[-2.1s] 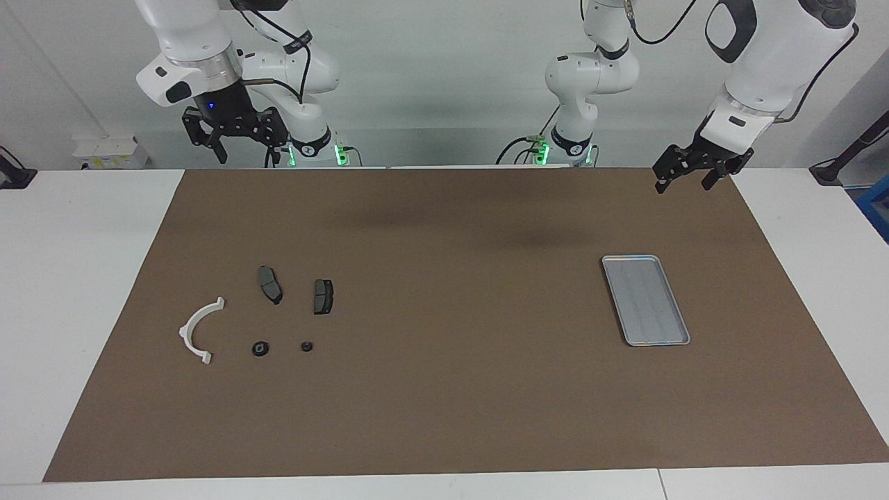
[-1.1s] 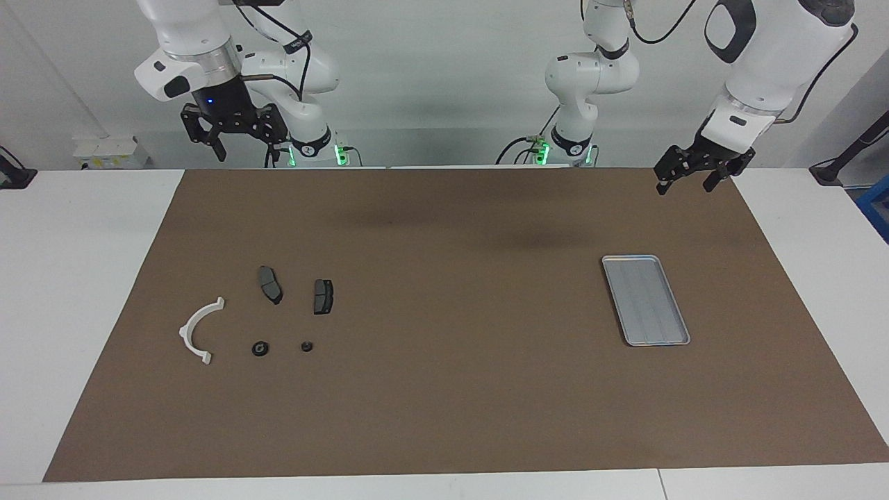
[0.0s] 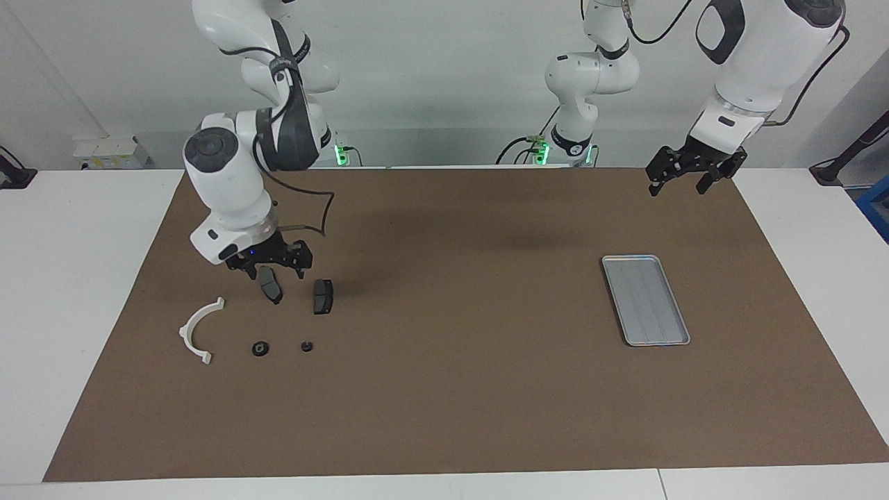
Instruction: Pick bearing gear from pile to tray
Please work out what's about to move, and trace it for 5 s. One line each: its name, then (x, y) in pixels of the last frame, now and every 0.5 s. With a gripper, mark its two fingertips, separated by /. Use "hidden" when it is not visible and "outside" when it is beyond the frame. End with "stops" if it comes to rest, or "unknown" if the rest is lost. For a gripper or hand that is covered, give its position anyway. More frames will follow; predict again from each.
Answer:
small black bearing gear: (307, 346) (307, 346) (307, 346) (307, 346) (307, 346) (307, 346) (308, 333) (310, 315) (334, 299) (408, 286) (483, 274)
robot's left gripper: (655, 192)/(698, 190) (649, 189)/(693, 188) (644, 195)/(689, 194) (629, 194)/(674, 195) (629, 196)/(675, 197) (629, 199)/(675, 200) stops
robot's right gripper: (256, 278)/(300, 278) (270, 316)/(310, 322) (290, 335)/(328, 344) (284, 344)/(319, 353) (282, 345)/(315, 355) (287, 345)/(316, 353) (295, 344)/(305, 348) (294, 339)/(303, 342) (317, 275)/(328, 277) (457, 237)/(467, 242) (483, 266)/(492, 271)

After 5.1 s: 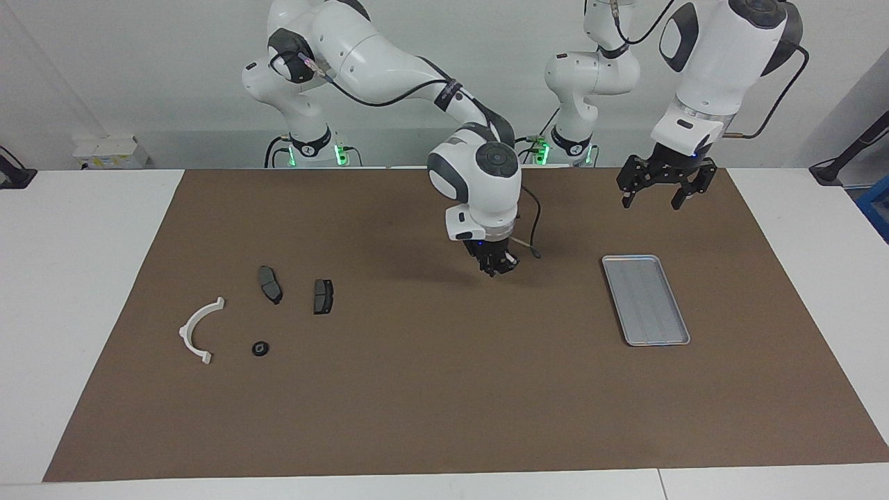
large black bearing gear: (260, 349) (260, 349) (260, 349) (260, 349) (260, 349) (260, 349) (260, 349) (260, 349) (260, 349) (258, 346) (262, 298)
robot's left gripper: (629, 205)/(675, 206) (629, 205)/(674, 206) (628, 204)/(673, 205) (621, 206)/(663, 208) (506, 227)/(544, 232) (486, 276)/(521, 279) (462, 275)/(497, 281) stops
robot's right gripper: (484, 270)/(492, 275) (478, 287)/(486, 292) (466, 280)/(483, 291) (414, 265)/(448, 288) (285, 294)/(332, 302) (239, 332)/(281, 340) (239, 341)/(278, 352) (237, 344)/(275, 355) (246, 347)/(267, 354) (246, 348)/(260, 352) (235, 307)/(252, 310)

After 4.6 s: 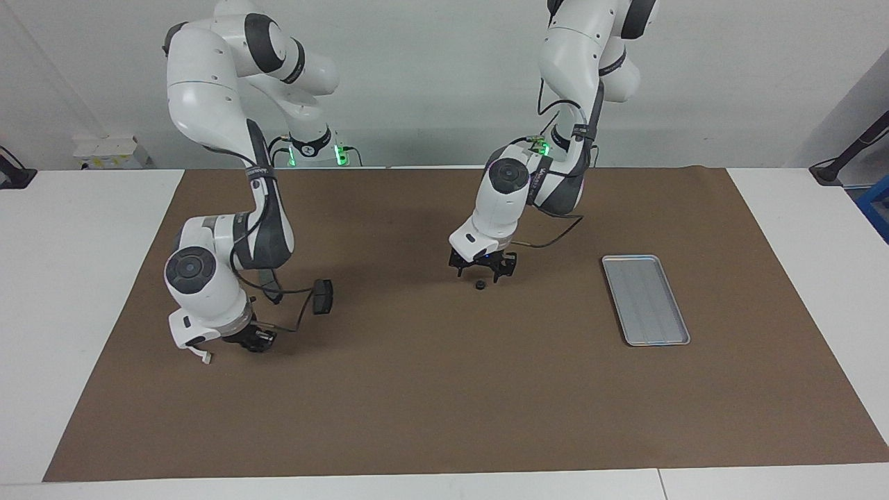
small black bearing gear: (479, 285) (479, 285) (479, 285) (479, 285) (520, 272) (579, 256) (617, 259) (631, 267) (637, 271) (635, 274) (634, 277)
large black bearing gear: (257, 346) (263, 288) (290, 239) (328, 225) (335, 224) (339, 223) (417, 224) (475, 249) (479, 275) (479, 282) (479, 283)
robot's left gripper: (460, 275)/(493, 281) (460, 277)/(492, 282) (463, 281)/(492, 285) (468, 286)/(486, 288) (478, 287)/(487, 288) (577, 253)/(587, 254) (627, 262)/(637, 263) (623, 268)/(633, 269) (635, 273)/(645, 274) stops
robot's right gripper: (246, 345)/(260, 349) (239, 295)/(256, 298) (278, 234)/(295, 238) (325, 219)/(340, 226) (323, 220)/(338, 226) (326, 219)/(341, 225) (412, 210)/(425, 218) (463, 246)/(475, 253) (473, 278)/(484, 286) (473, 283)/(483, 290) (453, 276)/(481, 297)

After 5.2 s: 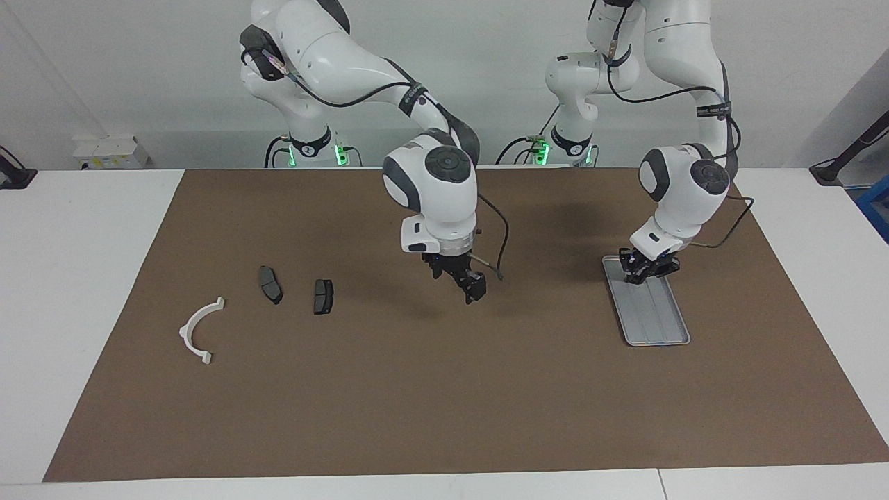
robot's left gripper: (630, 280)/(639, 282) (629, 280)/(640, 283) (623, 271)/(656, 278) (550, 262)/(588, 268) (474, 283)/(509, 291) (473, 289)/(504, 296) (460, 275)/(489, 282) (464, 274)/(493, 281) (464, 278)/(493, 285) (470, 282)/(489, 286) (479, 285)/(492, 288)
robot's right gripper: (439, 278)/(469, 301) (414, 277)/(448, 297) (351, 297)/(394, 304) (277, 287)/(325, 283) (218, 240)/(269, 234) (218, 166)/(270, 164) (224, 156)/(274, 155) (224, 155)/(274, 155) (223, 156)/(274, 156) (220, 167)/(272, 166) (220, 167)/(272, 166)

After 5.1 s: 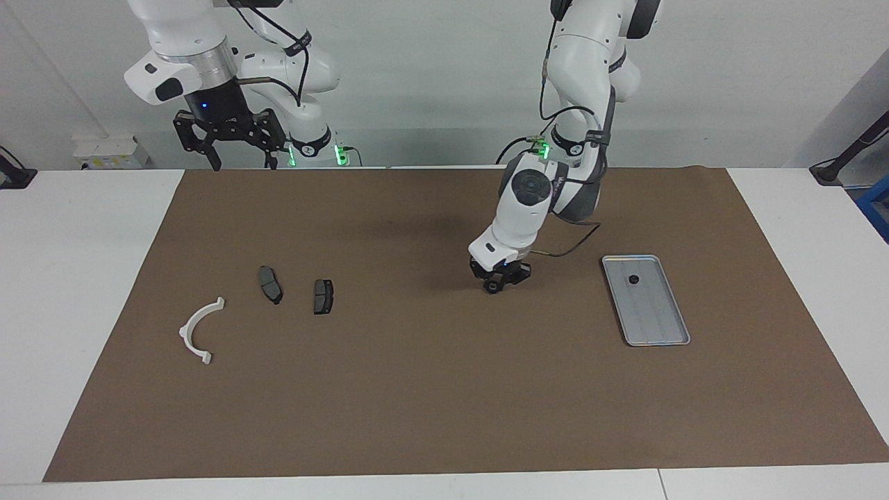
large black bearing gear: (492, 286) (603, 264) (638, 278) (638, 297) (641, 312) stops
robot's left gripper: (486, 286)/(500, 288) (605, 256)/(620, 259) (632, 277)/(647, 279) (634, 299)/(649, 301) (639, 312)/(653, 315) (644, 313)/(658, 316) (638, 314)/(653, 317) (637, 312)/(658, 316) (657, 253)/(696, 262) (601, 191)/(644, 199) (658, 175)/(701, 179)

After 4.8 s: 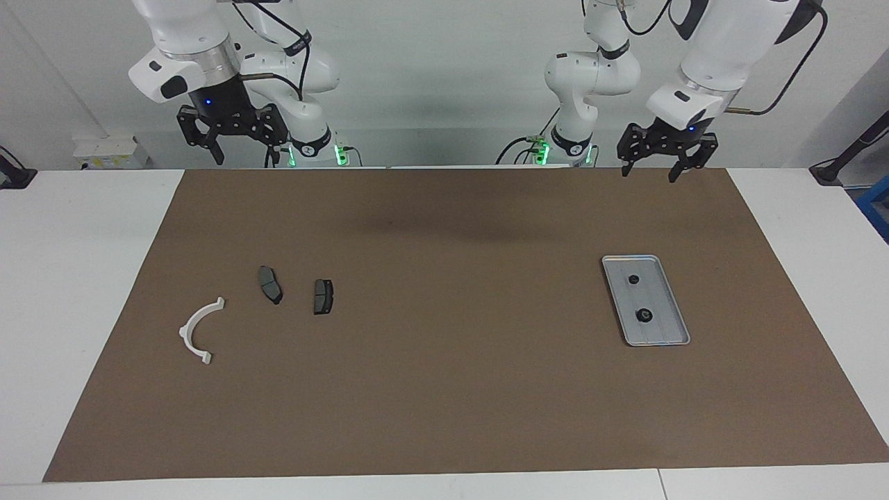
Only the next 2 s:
robot's left gripper: (629, 173)/(673, 178) (675, 174)/(717, 177) stops

